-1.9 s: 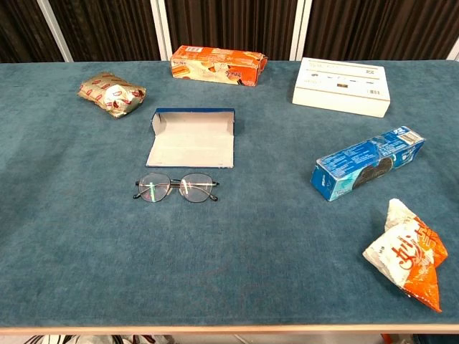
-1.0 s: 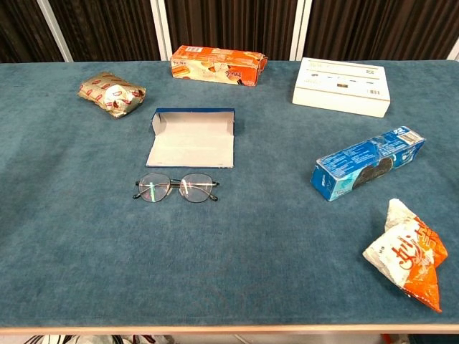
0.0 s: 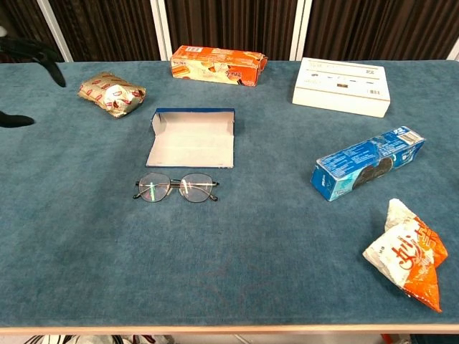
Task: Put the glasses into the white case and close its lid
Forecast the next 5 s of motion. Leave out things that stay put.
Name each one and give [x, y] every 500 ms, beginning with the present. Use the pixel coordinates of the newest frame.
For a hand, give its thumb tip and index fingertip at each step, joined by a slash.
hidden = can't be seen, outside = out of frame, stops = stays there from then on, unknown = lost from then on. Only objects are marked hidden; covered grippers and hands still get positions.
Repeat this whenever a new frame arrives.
thin black-framed glasses: [176, 188] [176, 188] [176, 188] [176, 188] [176, 188] [176, 188] [175, 187] [174, 186] [174, 186] [172, 182] [172, 170]
five-fingered robot hand: [33, 121]/[63, 85] [120, 154]/[136, 133] [158, 164]/[166, 150] [168, 177]/[172, 164] [171, 183]/[174, 172] [173, 185]/[175, 176] [174, 185]/[174, 179] [173, 185]/[174, 180] [176, 183]/[176, 178] [174, 178]/[175, 173] [173, 166]/[175, 161]

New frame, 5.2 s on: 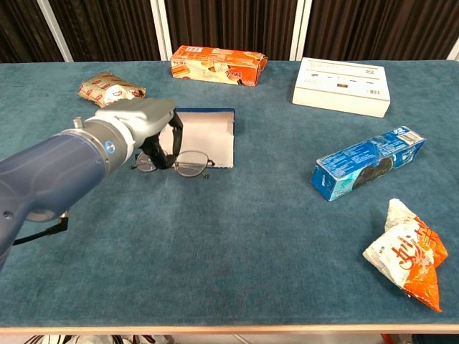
thin black-framed glasses: [172, 163] [183, 138] [181, 130] [187, 131] [189, 131] [192, 133] stops
five-fingered robot hand: [174, 159]/[176, 154] [181, 139]/[185, 135] [180, 133]/[183, 128] [187, 134]/[190, 129] [189, 134]/[192, 127] [191, 136]/[194, 122] [199, 135]/[204, 118] [193, 120]/[203, 97] [178, 146]/[193, 106] [175, 162]/[189, 126] [181, 163]/[193, 129]

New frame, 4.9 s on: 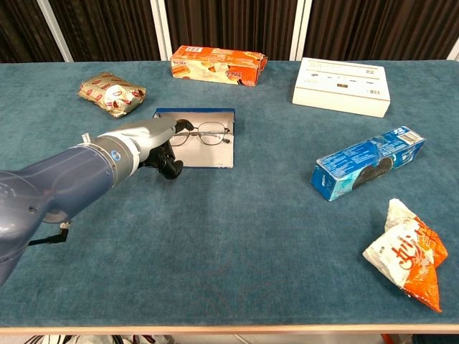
five-fingered robot hand: [180, 163]/[192, 129] [183, 162]/[194, 128] [183, 163]/[193, 129] [181, 162]/[191, 129] [182, 157]/[191, 124] [184, 153]/[192, 120] [183, 153]/[191, 120] [178, 155]/[188, 122] [178, 158]/[188, 123] [179, 160]/[189, 123] [179, 155]/[188, 120]

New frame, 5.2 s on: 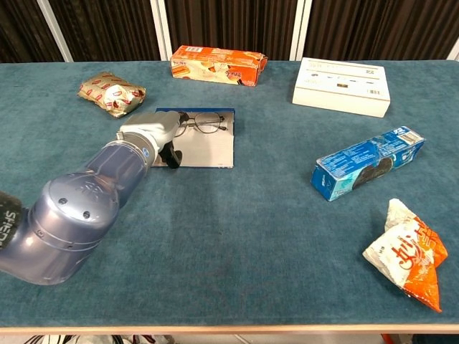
blue glasses case with white lining: [192, 138] [192, 138] [192, 138] [192, 138] [192, 138] [192, 138] [192, 138] [192, 138] [193, 132] [194, 126] [195, 121]
five-fingered robot hand: [179, 153]/[188, 119] [182, 151]/[191, 118] [185, 154]/[197, 123] [173, 175]/[190, 125] [173, 174]/[191, 124] [179, 173]/[196, 132] [181, 170]/[195, 132] [181, 169]/[195, 134] [180, 160]/[194, 133] [182, 151]/[194, 129] [181, 139]/[188, 126]

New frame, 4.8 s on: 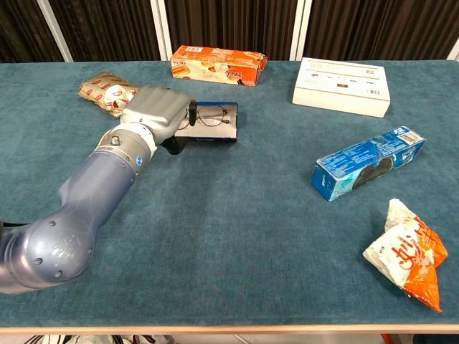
thin black-framed glasses: [194, 117] [194, 117] [194, 117] [194, 117] [192, 119] [172, 131] [158, 140] [161, 141] hidden hidden hidden
blue glasses case with white lining: [195, 122] [195, 121] [195, 121] [195, 122] [193, 124] [168, 134] [155, 145] [162, 147] [164, 143] [165, 137] [167, 136]
five-fingered robot hand: [183, 142]/[192, 125] [179, 136]/[184, 127] [178, 136]/[182, 129] [176, 135]/[180, 128] [169, 131]/[173, 125] [136, 132]/[140, 126] [125, 142]/[129, 136] [135, 146]/[139, 140] [139, 135]/[143, 128] [138, 125]/[143, 116] [142, 118]/[146, 111]

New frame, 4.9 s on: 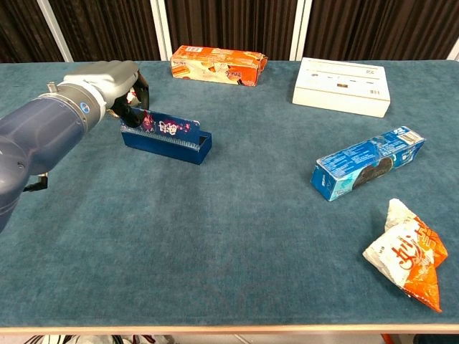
five-fingered robot hand: [141, 118]/[145, 111] [146, 116]/[149, 108] [149, 115]/[153, 108] [154, 116]/[158, 109] [158, 116]/[162, 108] [159, 115]/[163, 107] [165, 115]/[169, 78] [169, 119]/[182, 67] [151, 131]/[178, 83] [157, 144]/[187, 103] [162, 147]/[187, 116]

